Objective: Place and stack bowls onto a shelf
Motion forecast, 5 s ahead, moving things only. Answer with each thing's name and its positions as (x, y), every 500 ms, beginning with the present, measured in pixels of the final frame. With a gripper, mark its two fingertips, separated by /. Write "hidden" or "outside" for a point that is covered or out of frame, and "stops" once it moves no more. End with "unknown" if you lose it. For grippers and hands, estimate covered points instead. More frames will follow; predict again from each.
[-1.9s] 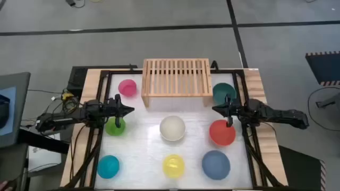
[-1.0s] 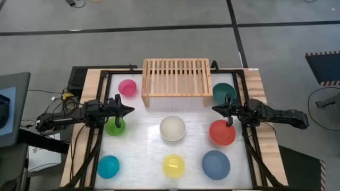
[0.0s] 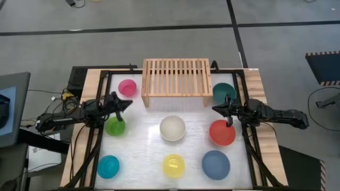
robot's left gripper: (133, 101)/(133, 101) (129, 94)/(129, 94) (131, 96)/(131, 96) (132, 85)/(132, 85) (139, 85)/(142, 87) (147, 80)/(150, 83) (151, 84)/(153, 87) stops
robot's right gripper: (212, 109)/(212, 108) (212, 109)/(212, 108) (221, 90)/(221, 90) (234, 78)/(235, 78) (227, 78)/(230, 78) (230, 83)/(237, 84) (234, 90)/(241, 90) (231, 101)/(237, 101) (232, 100)/(235, 100) stops

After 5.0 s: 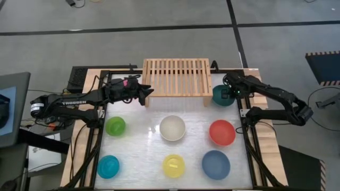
dark teal bowl: (224, 95) (213, 84) (202, 72) (199, 70) stops
white bowl: (173, 128) (173, 128) (173, 128) (173, 128) (173, 128) (171, 127) (173, 130) (180, 96) (188, 61) (195, 58) (197, 68)
robot's left gripper: (151, 86)/(154, 89) (155, 82)/(157, 86) (156, 84)/(159, 88) (155, 93)/(158, 97) (160, 114)/(162, 118) (163, 119)/(165, 123) (170, 119)/(170, 119) (177, 66)/(177, 66) (179, 45)/(179, 45) (189, 51)/(189, 51) (189, 56)/(190, 57)
robot's right gripper: (233, 97)/(234, 97) (238, 70)/(239, 70) (213, 67)/(214, 67) (208, 67)/(210, 67) (215, 57)/(223, 55) (221, 67)/(228, 64) (224, 75)/(230, 72) (234, 76)/(238, 74) (233, 72)/(238, 71) (235, 70)/(240, 69) (235, 70)/(240, 69)

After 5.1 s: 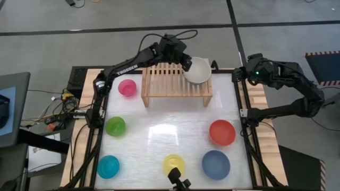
red bowl: (222, 133) (222, 133) (222, 133) (221, 132) (217, 128) (214, 124) (209, 115) (201, 82) (199, 67) stops
robot's left gripper: (189, 56)/(191, 57) (185, 53)/(188, 56) (180, 54)/(182, 58) (168, 65)/(170, 69) (157, 73)/(160, 77) (151, 69)/(152, 71) (151, 66)/(152, 67) (149, 66)/(150, 67) (145, 72)/(146, 73) (147, 67)/(148, 69) (146, 66)/(147, 67)
robot's right gripper: (235, 70)/(240, 69) (232, 83)/(237, 81) (225, 113)/(229, 110) (225, 122)/(228, 118) (224, 123)/(224, 123) (222, 121)/(222, 120) (206, 103)/(206, 103) (204, 62)/(205, 62) (208, 61)/(209, 61) (205, 58)/(211, 56) (202, 58)/(206, 56)

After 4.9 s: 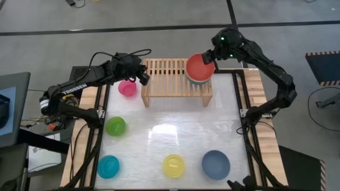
slate blue bowl: (216, 165) (216, 165) (216, 165) (216, 165) (216, 165) (218, 161) (200, 134) (192, 127) (184, 120) (188, 94) (199, 65)
robot's left gripper: (146, 66)/(147, 67) (146, 67)/(147, 68) (150, 67)/(152, 68) (156, 79)/(158, 81) (173, 99)/(175, 102) (176, 110)/(177, 114) (182, 107)/(183, 113) (181, 107)/(182, 114) (180, 105)/(180, 105) (185, 87)/(185, 87) (191, 50)/(191, 50)
robot's right gripper: (203, 56)/(208, 54) (205, 56)/(209, 55) (212, 84)/(215, 82) (217, 118)/(219, 115) (222, 151)/(224, 145) (219, 153)/(220, 150) (209, 125)/(209, 124) (197, 111)/(197, 110) (193, 110)/(195, 108) (195, 95)/(200, 88) (210, 81)/(216, 74)

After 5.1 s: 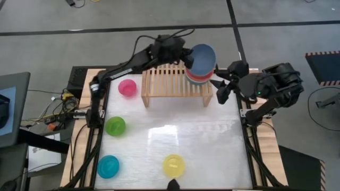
slate blue bowl: (201, 60) (201, 65) stops
yellow bowl: (174, 166) (174, 166) (174, 166) (174, 166) (174, 166) (174, 166) (174, 166) (174, 166) (172, 164) (171, 160) (175, 156)
robot's left gripper: (192, 50)/(192, 50) (193, 56)/(193, 56) (189, 53)/(193, 57) (171, 58)/(176, 65) (160, 91)/(163, 99) (167, 119)/(170, 126) (167, 130)/(168, 137) (178, 150)/(179, 157) (172, 151)/(173, 156) (172, 151)/(172, 151) (175, 143)/(175, 143)
robot's right gripper: (211, 80)/(217, 74) (214, 78)/(220, 71) (214, 74)/(221, 68) (205, 93)/(211, 86) (196, 112)/(200, 106) (198, 109)/(202, 103) (197, 114)/(203, 109) (210, 132)/(215, 127) (212, 146)/(216, 140) (210, 142)/(214, 137) (194, 143)/(198, 137)

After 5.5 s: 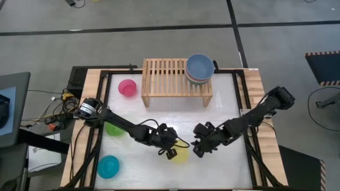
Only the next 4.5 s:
yellow bowl: (178, 152) (176, 151) (176, 151) (175, 151) (175, 151) (175, 151) (176, 152) (176, 152) (173, 140) (171, 130)
robot's left gripper: (178, 142)/(178, 142) (173, 136)/(174, 141) (167, 122)/(169, 127) (163, 119)/(165, 125) (159, 116)/(161, 121) (156, 109)/(157, 114) (156, 110)/(158, 114) (156, 112)/(158, 117) (154, 112)/(156, 116) (153, 111)/(155, 116)
robot's right gripper: (191, 144)/(195, 138) (187, 145)/(191, 139) (182, 143)/(184, 137) (177, 146)/(179, 139) (179, 147)/(180, 141) (180, 143)/(180, 142) (180, 142)/(180, 142) (176, 145)/(176, 144) (174, 133)/(174, 132) (173, 119)/(173, 119)

